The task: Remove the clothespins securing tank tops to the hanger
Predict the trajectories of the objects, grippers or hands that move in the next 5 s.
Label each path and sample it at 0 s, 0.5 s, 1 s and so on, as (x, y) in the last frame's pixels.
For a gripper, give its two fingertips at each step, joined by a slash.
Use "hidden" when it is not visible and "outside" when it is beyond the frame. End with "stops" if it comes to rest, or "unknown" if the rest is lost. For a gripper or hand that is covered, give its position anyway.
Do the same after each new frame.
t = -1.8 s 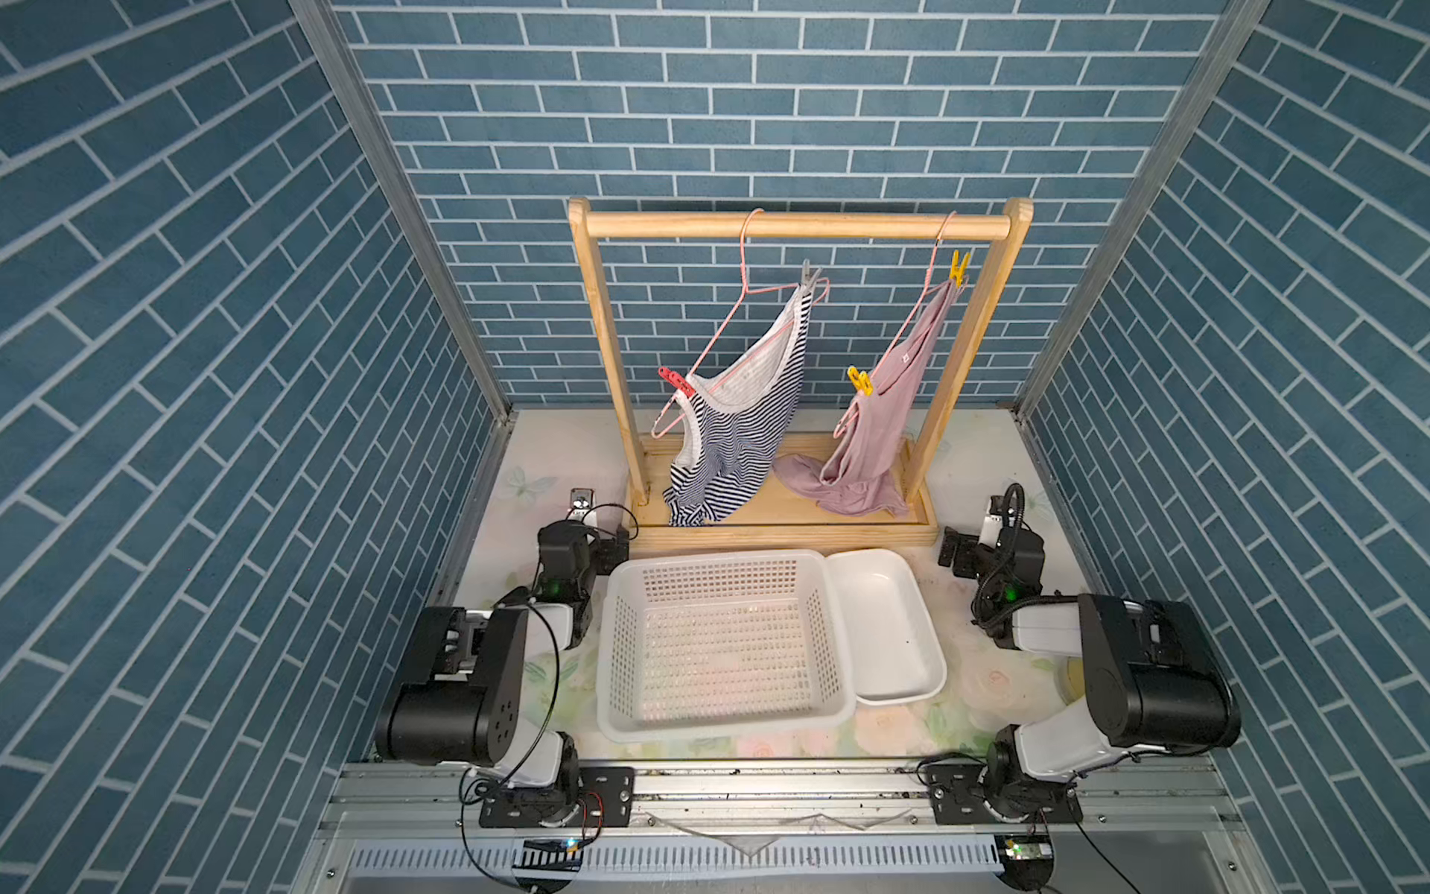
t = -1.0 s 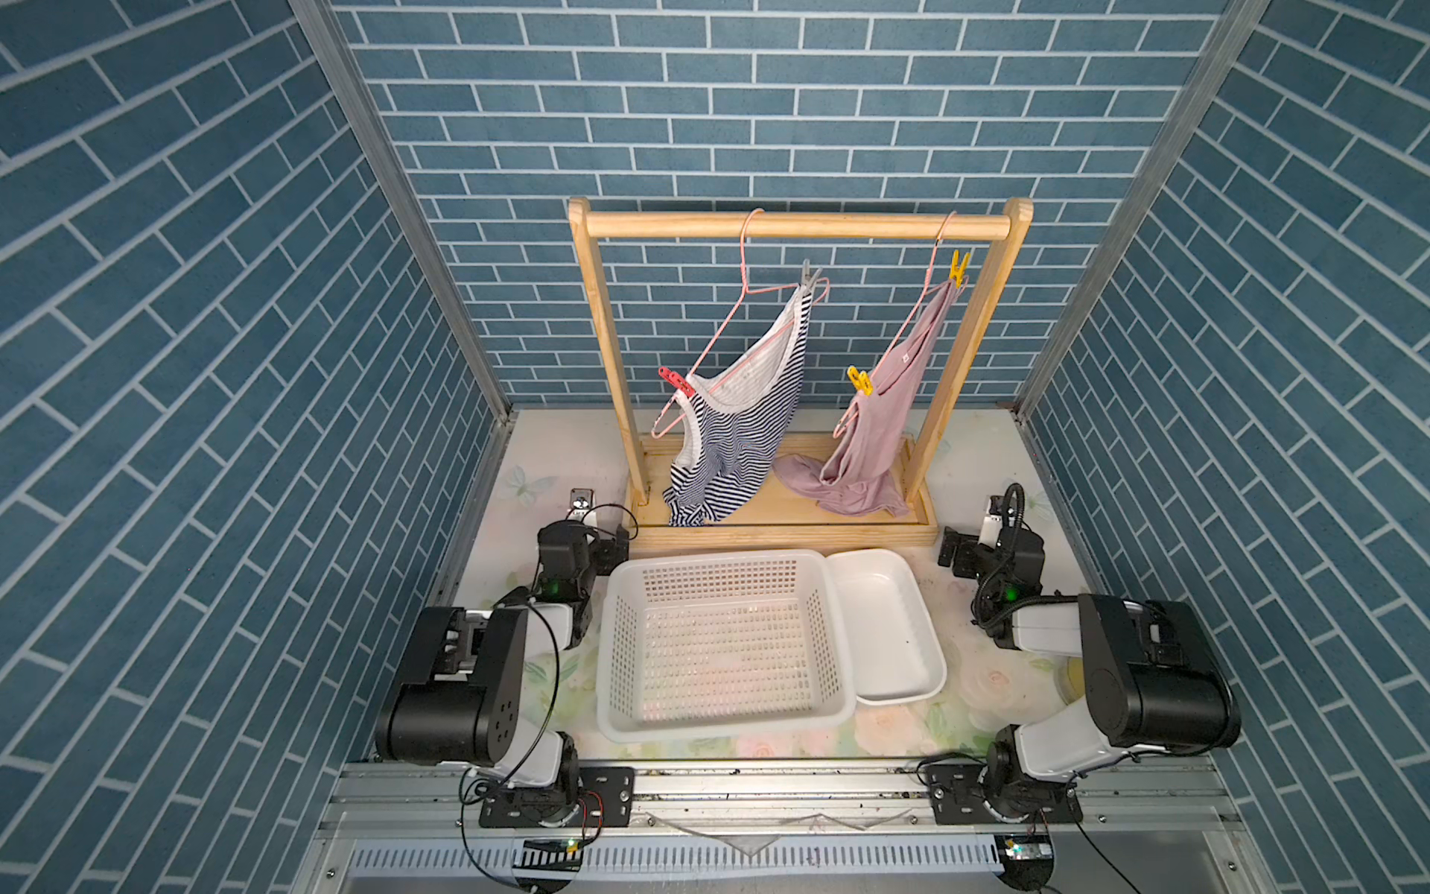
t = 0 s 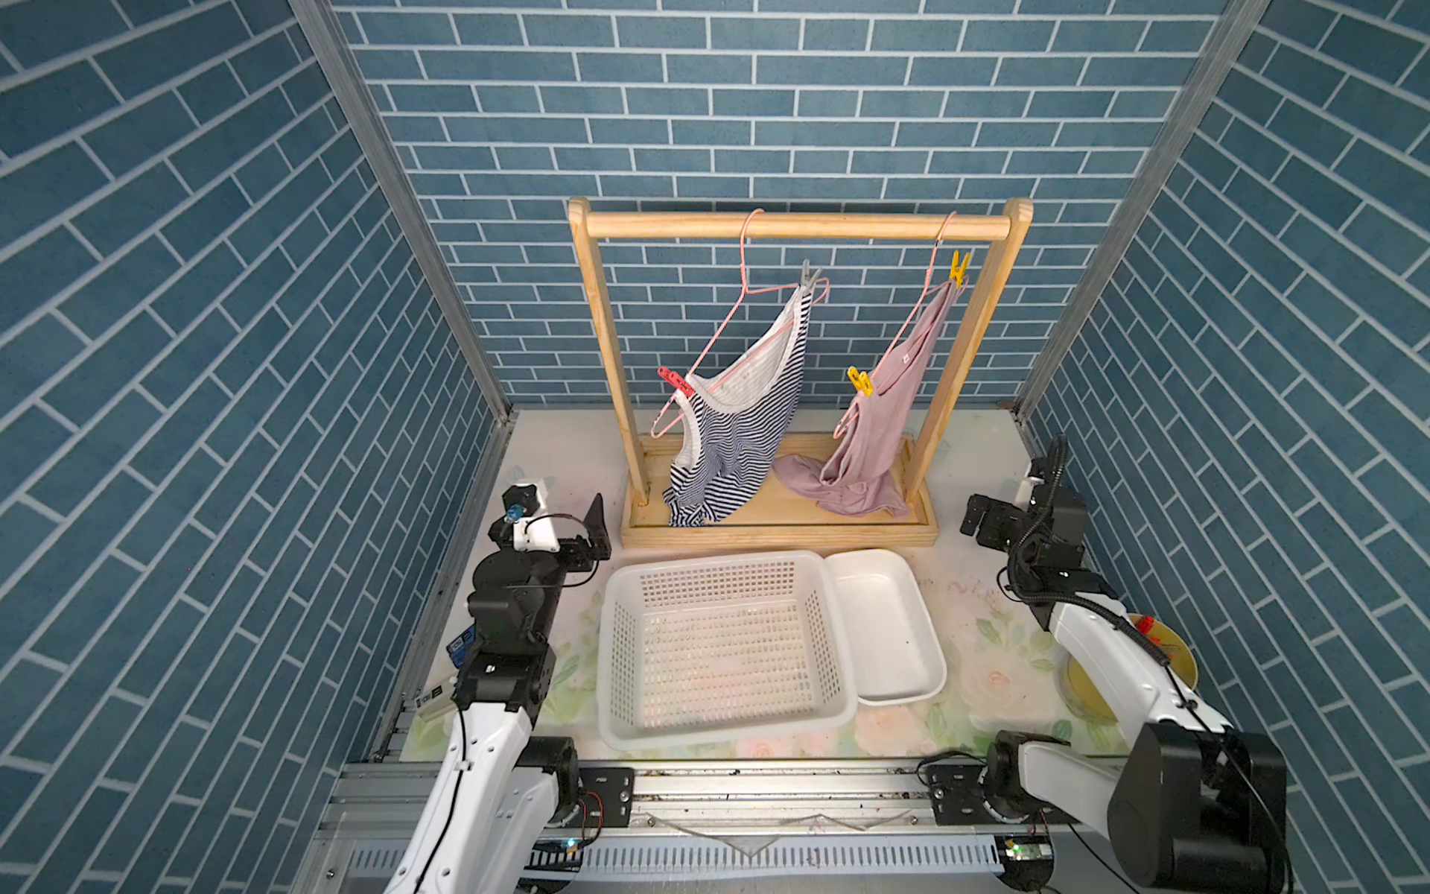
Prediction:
pink wire hanger: (740, 333) (740, 333) (740, 333) (740, 333) (740, 333) (740, 333) (740, 333) (741, 329) (732, 319) (704, 340) (704, 331)
gray clothespin: (809, 277) (809, 277) (809, 277) (809, 277) (809, 277) (809, 277) (808, 277) (805, 275) (793, 264) (766, 286) (764, 279)
red clothespin: (677, 382) (677, 382) (677, 382) (677, 382) (677, 382) (677, 382) (677, 382) (676, 378) (670, 371) (648, 400) (643, 387)
robot's left gripper: (535, 499)/(600, 497) (543, 491)/(608, 497) (564, 441)/(626, 462) (592, 415)/(647, 439) (626, 393)/(675, 419) (655, 395)/(685, 410) (684, 398)/(693, 404) (684, 397)/(686, 398) (679, 384)/(681, 385) (659, 414)/(661, 415) (654, 401)/(656, 402)
robot's right gripper: (970, 499)/(1028, 514) (960, 506)/(1013, 520) (945, 499)/(993, 504) (930, 500)/(971, 488) (914, 494)/(947, 471) (907, 492)/(940, 469) (908, 489)/(945, 470) (902, 487)/(940, 470) stops

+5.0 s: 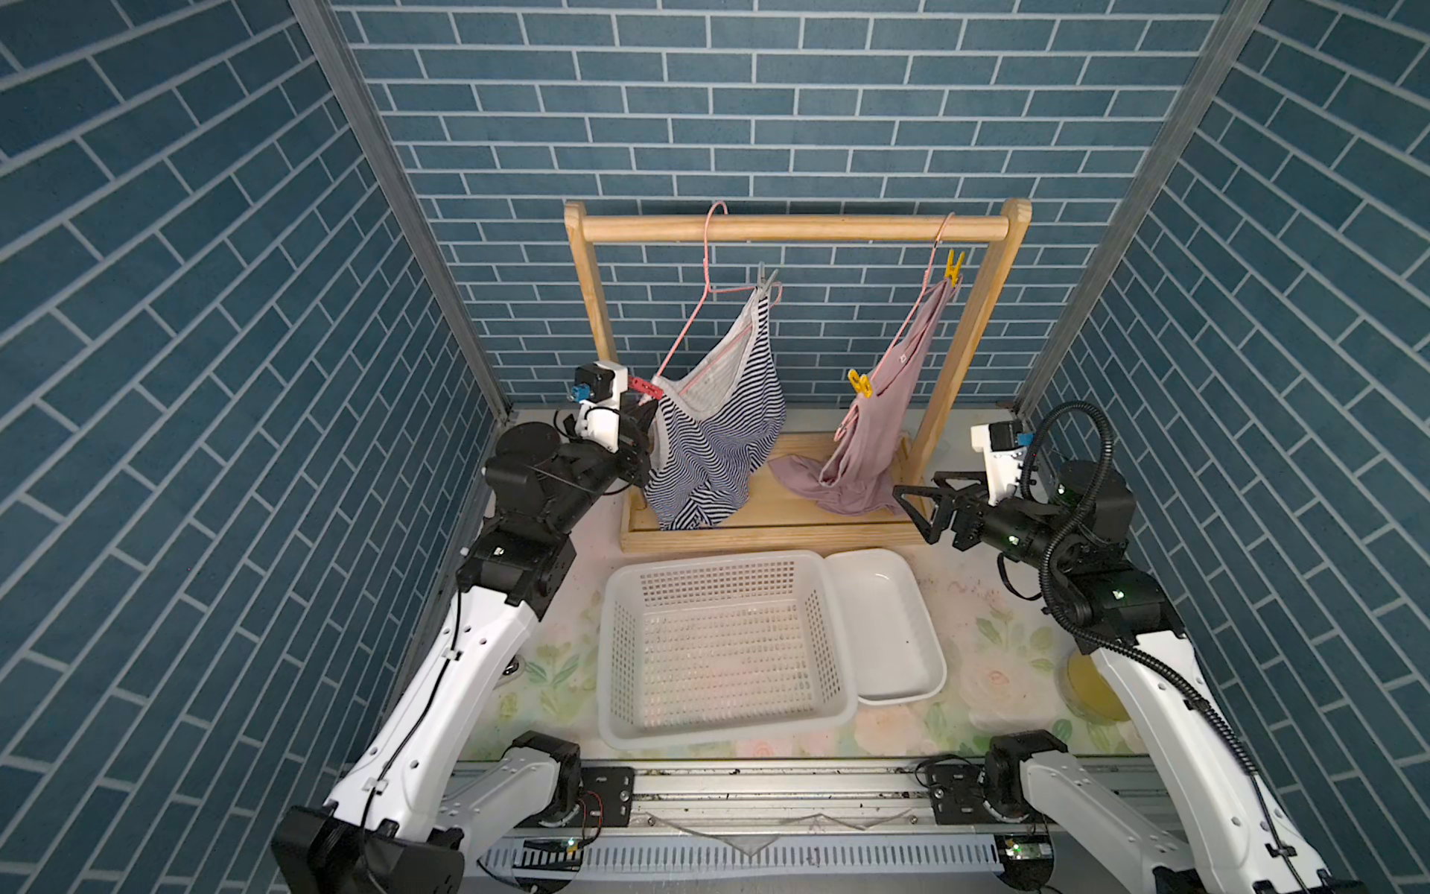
pink wire hanger: (704, 331) (702, 313) (693, 360) (677, 339) (652, 297) (628, 256) (615, 247) (605, 252) (616, 289) (633, 339) (657, 390)
navy and white striped tank top: (715, 429) (711, 418) (713, 447) (697, 441) (677, 426) (664, 413) (654, 416) (642, 429) (657, 465) (668, 504) (678, 540)
gray clothespin: (764, 279) (771, 257) (769, 297) (761, 269) (747, 215) (730, 168) (724, 153) (724, 152) (741, 190) (764, 241) (786, 304)
red clothespin: (643, 387) (637, 382) (619, 429) (582, 415) (543, 380) (510, 348) (485, 347) (462, 360) (472, 396) (482, 447) (503, 492)
robot's left gripper: (654, 401)/(656, 402) (647, 394)/(650, 395) (631, 442)/(634, 444) (607, 444)/(610, 446) (567, 394)/(571, 396) (550, 363)/(554, 365) (510, 343)/(514, 346) (506, 368)/(511, 371) (511, 413)/(515, 415) (522, 446)/(526, 448) (535, 505)/(539, 509)
robot's right gripper: (895, 490)/(933, 476) (898, 492)/(937, 478) (879, 499)/(912, 480) (870, 500)/(902, 480) (876, 512)/(908, 491) (886, 495)/(921, 474) (879, 475)/(915, 457) (879, 466)/(916, 450) (892, 473)/(929, 453) (884, 473)/(921, 454) (865, 472)/(897, 451)

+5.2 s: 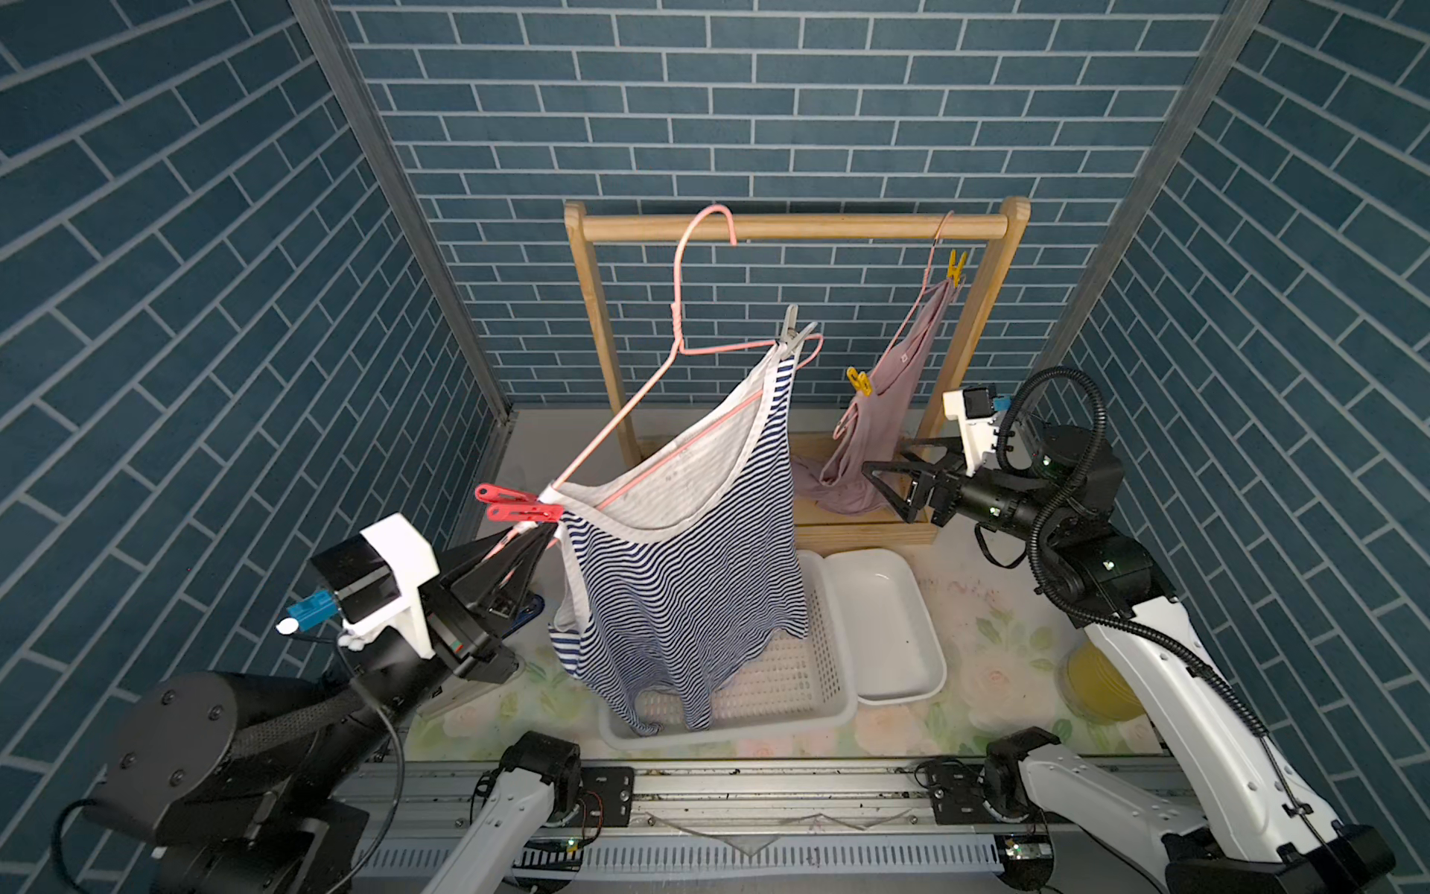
pink wire hanger: (668, 409) (713, 436) (742, 434) (771, 426) (789, 397) stops
navy and white striped tank top: (686, 554) (702, 577) (706, 588) (723, 582) (735, 557) stops
gray clothespin: (793, 333) (827, 380) (838, 405) (867, 400) (890, 382) (903, 391) (898, 400) (909, 407) stops
red clothespin: (518, 505) (574, 503) (619, 485) (647, 463) (659, 419) stops
robot's left gripper: (553, 512)/(557, 516) (598, 514)/(601, 518) (634, 499)/(637, 503) (662, 482)/(664, 485) (669, 434)/(671, 437) stops
robot's right gripper: (864, 466)/(896, 445) (876, 427)/(915, 399) (862, 412)/(890, 379) (877, 408)/(897, 378) (888, 400)/(908, 368) (894, 399)/(910, 362) (894, 410)/(901, 376) (922, 417)/(915, 385) (929, 420)/(916, 388) stops

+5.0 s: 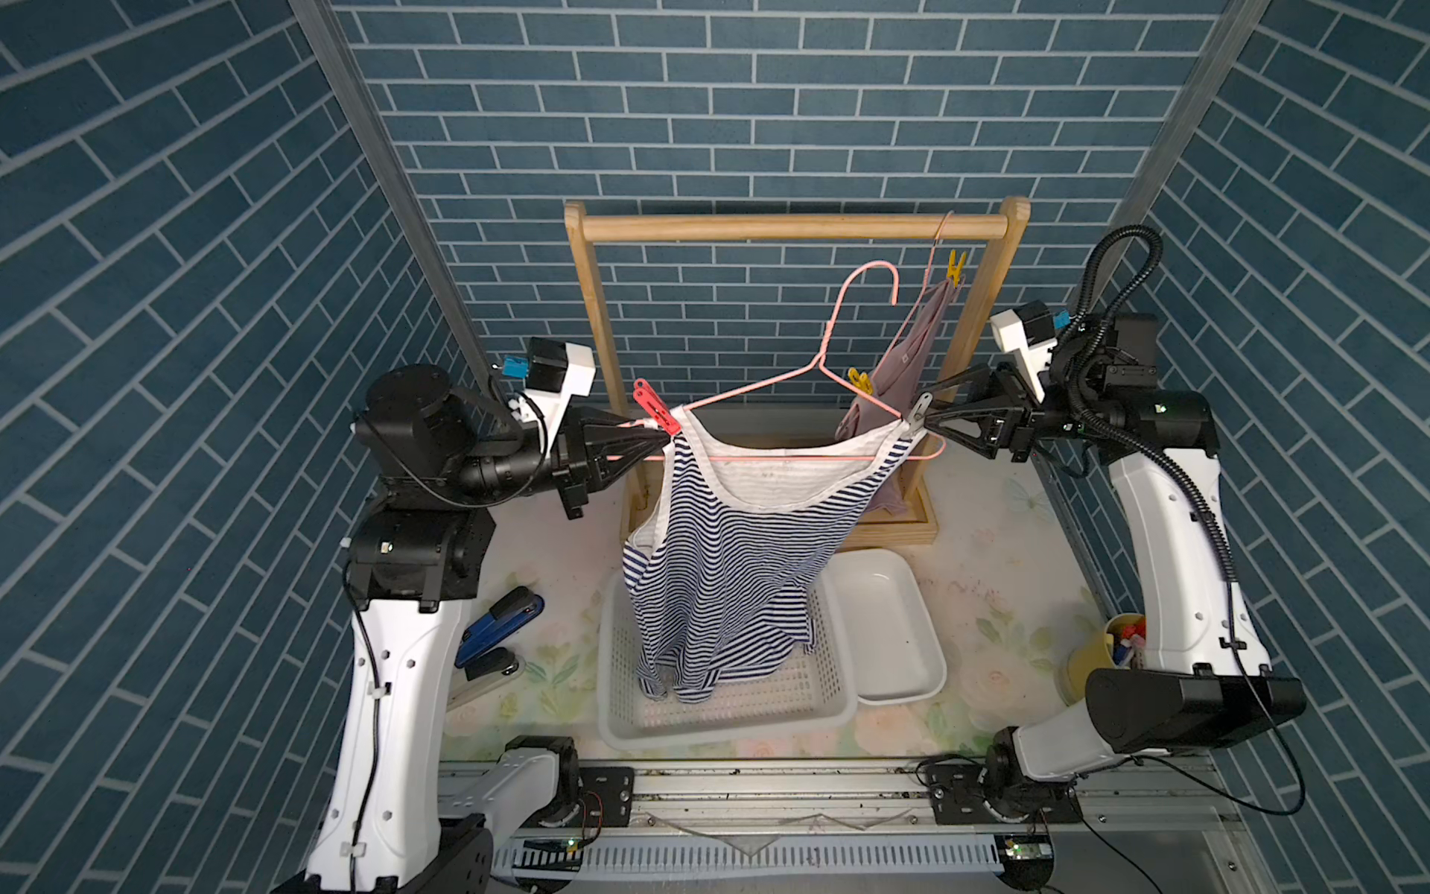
pink wire hanger: (798, 402) (798, 408) (797, 414) (793, 420) (782, 414) (757, 393) (726, 393) (707, 396) (702, 411) (695, 423) (690, 430)
gray clothespin: (918, 413) (917, 426) (914, 428) (914, 426) (917, 443) (925, 497) (920, 541) (906, 566) (900, 594) stops
red clothespin: (657, 409) (658, 410) (659, 415) (657, 425) (647, 430) (623, 436) (601, 458) (590, 468) (588, 486) (582, 501) (580, 509)
robot's left gripper: (665, 433)/(666, 436) (665, 435)/(666, 437) (666, 437)/(666, 440) (665, 451)/(666, 453) (661, 454)/(662, 457) (638, 455)/(640, 458) (618, 472)/(620, 475) (612, 480)/(614, 483) (609, 499)/(612, 502) (602, 514)/(604, 517) (601, 519)/(603, 522)
robot's right gripper: (924, 421)/(915, 397) (911, 414)/(909, 409) (911, 415)/(909, 411) (911, 404)/(910, 400) (920, 416)/(920, 411) (922, 476)/(923, 472) (922, 518)/(923, 515) (902, 542)/(904, 540) (899, 571)/(902, 570) (907, 577)/(911, 576) (903, 582)/(907, 582)

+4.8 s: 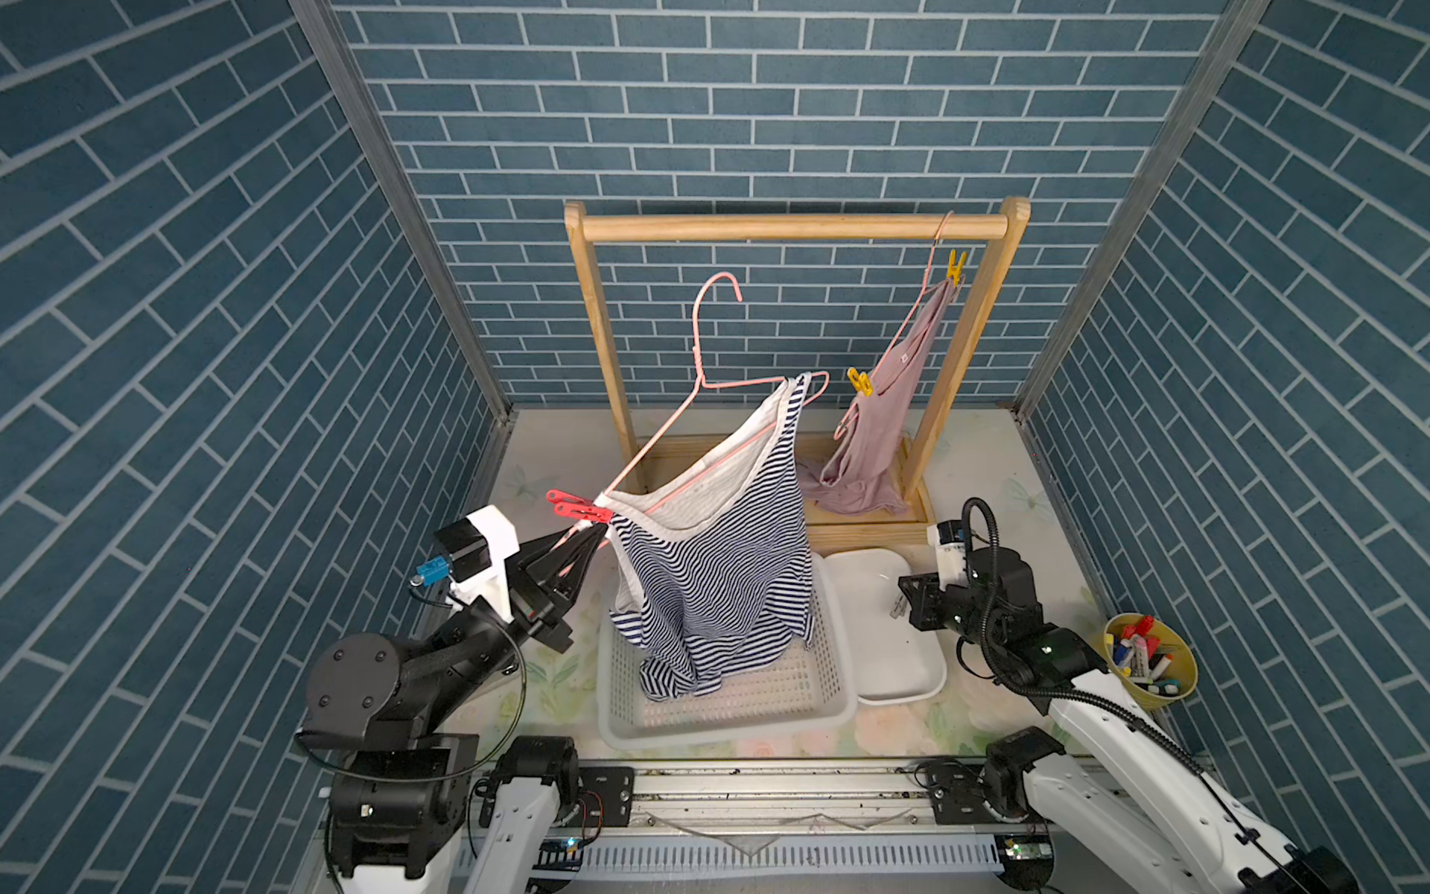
robot's right gripper: (899, 582)/(903, 581) (901, 579)/(905, 579) (892, 584)/(896, 584) (877, 582)/(899, 583) (876, 561)/(907, 563) (879, 513)/(913, 510) (855, 462)/(890, 452) (829, 445)/(867, 428) (784, 420)/(817, 395) (751, 408)/(782, 379) (723, 370)/(754, 336)

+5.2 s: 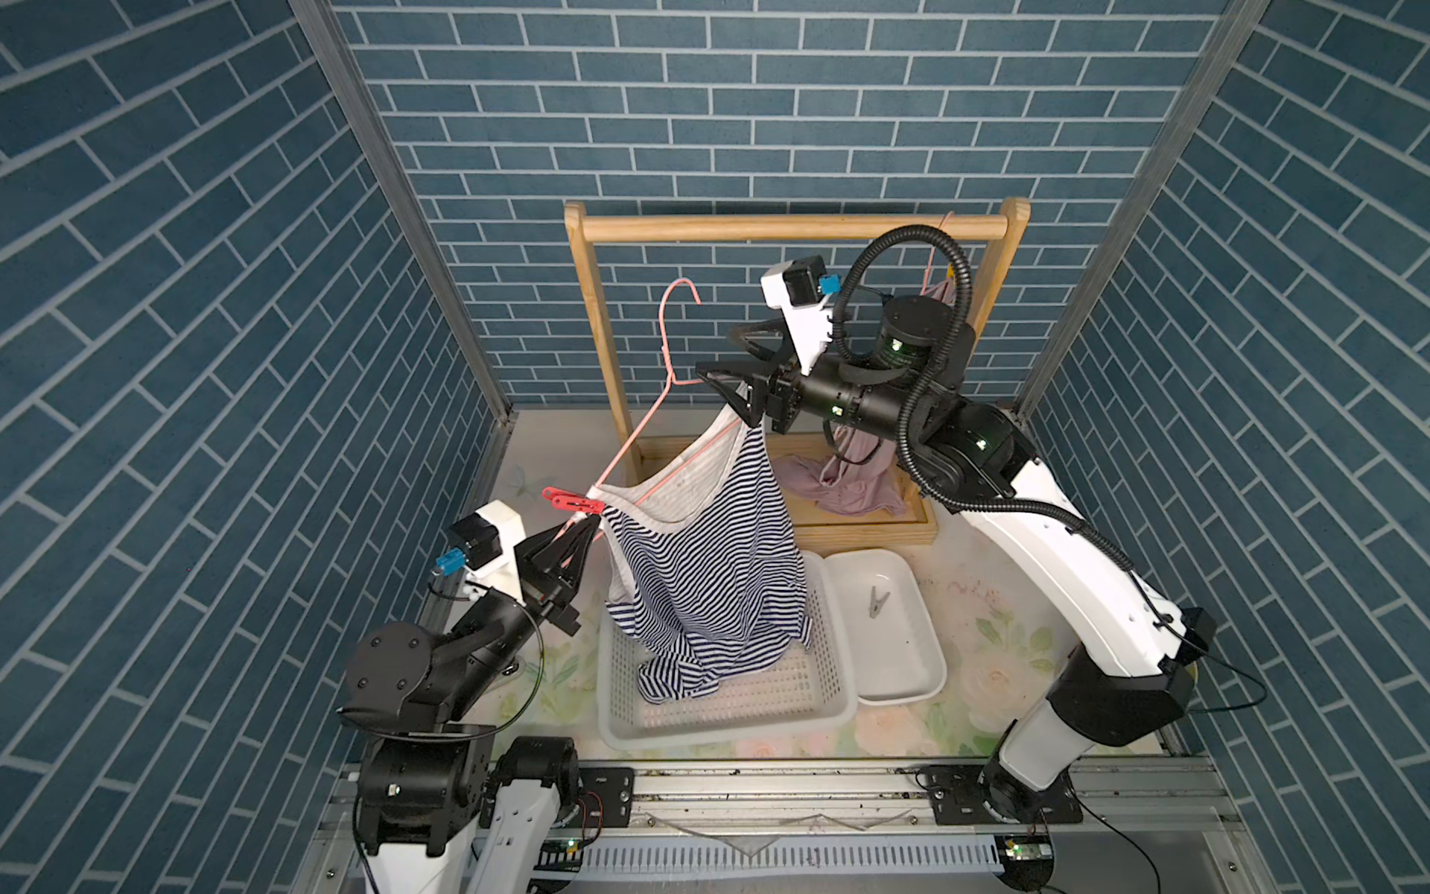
pink wire hanger: (666, 425) (666, 425) (666, 425) (672, 430) (687, 458) (727, 479) (761, 501) stops
navy and white striped tank top: (706, 559) (706, 559) (706, 559) (708, 565) (712, 579) (733, 583) (751, 591) stops
red clothespin: (574, 501) (574, 501) (574, 501) (578, 505) (589, 498) (619, 490) (656, 532) (661, 552) stops
robot's left gripper: (595, 511)/(598, 513) (593, 510)/(596, 512) (593, 510)/(596, 512) (591, 513)/(603, 520) (581, 510)/(626, 544) (573, 509)/(636, 561) (597, 504)/(653, 572) (639, 516)/(666, 583) (644, 519)/(667, 581) (656, 536)/(664, 559) (656, 527)/(662, 539)
robot's right gripper: (695, 369)/(725, 334) (659, 389)/(686, 353) (638, 389)/(657, 360) (642, 383)/(646, 377) (663, 421)/(666, 415) (710, 435)/(712, 429) (755, 462)/(754, 456) stops

